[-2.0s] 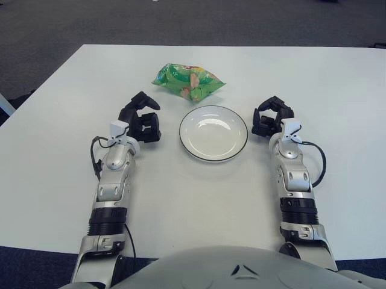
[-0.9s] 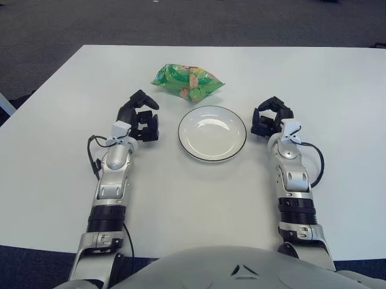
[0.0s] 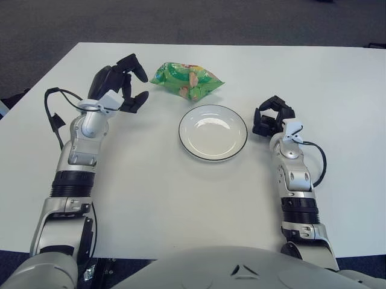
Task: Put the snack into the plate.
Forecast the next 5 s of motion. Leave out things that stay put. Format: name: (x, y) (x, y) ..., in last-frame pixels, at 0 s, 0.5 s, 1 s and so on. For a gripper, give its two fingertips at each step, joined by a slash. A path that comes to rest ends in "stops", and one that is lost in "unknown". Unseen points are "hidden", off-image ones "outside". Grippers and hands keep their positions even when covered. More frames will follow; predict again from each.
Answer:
left gripper: (148, 92)/(146, 81) (151, 92)/(153, 69) (154, 93)/(160, 58) (160, 93)/(170, 49) (168, 93)/(182, 45) (181, 94)/(196, 49) (183, 93)/(200, 53) (184, 95)/(202, 57) (183, 98)/(200, 63) (183, 99)/(195, 65) (182, 100)/(192, 66)

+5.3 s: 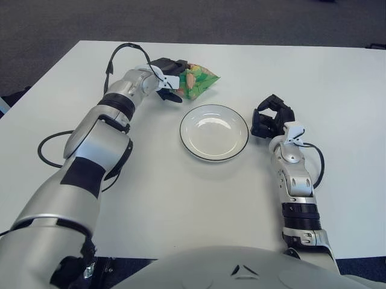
green bag of chips: (184, 80) (183, 82) (171, 93) (163, 100) (162, 102) (162, 102) (162, 102) (162, 102) (162, 102) (163, 101) (165, 99)
left gripper: (182, 101)/(190, 67) (176, 104)/(189, 71) (151, 119)/(173, 83) (138, 126)/(165, 87) (143, 121)/(168, 80) (149, 116)/(174, 72) (150, 112)/(175, 70) (149, 112)/(175, 74) (146, 119)/(174, 85) (147, 121)/(176, 89) (151, 119)/(178, 87)

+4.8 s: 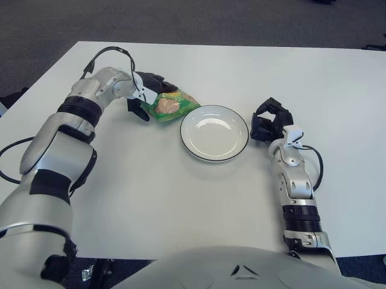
green bag of chips: (163, 101) (164, 98) (161, 97) (152, 95) (145, 92) (154, 86) (174, 93) (198, 103) (212, 114) (217, 124) (214, 126)
left gripper: (149, 120)/(178, 89) (157, 117)/(177, 86) (159, 112)/(173, 84) (152, 109)/(164, 83) (144, 105)/(157, 79) (149, 99)/(167, 70) (162, 104)/(188, 74) (181, 112)/(214, 80) (195, 120)/(229, 93) (203, 131)/(240, 108) (202, 135)/(239, 113)

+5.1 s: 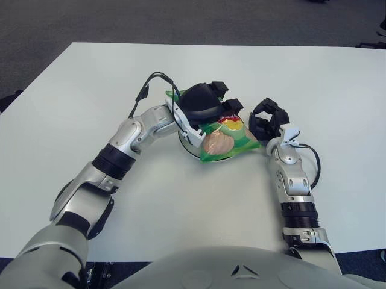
left gripper: (201, 135)/(238, 114) (201, 139)/(234, 118) (190, 146)/(233, 120) (181, 150)/(234, 120) (181, 145)/(237, 109) (181, 134)/(236, 87) (170, 130)/(212, 72) (158, 134)/(184, 72) (155, 130)/(158, 78) (152, 121)/(147, 84) (146, 116)/(143, 93)

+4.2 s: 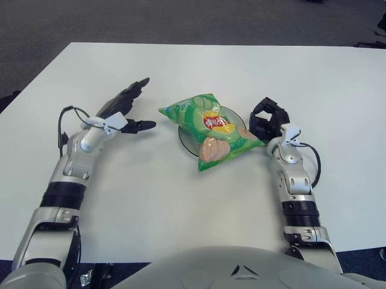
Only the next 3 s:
left gripper: (156, 124)/(149, 78) (149, 119)/(146, 88) (143, 115)/(142, 97) (139, 111)/(140, 105) (141, 113)/(144, 109) (143, 114)/(147, 111) (142, 112)/(146, 109)

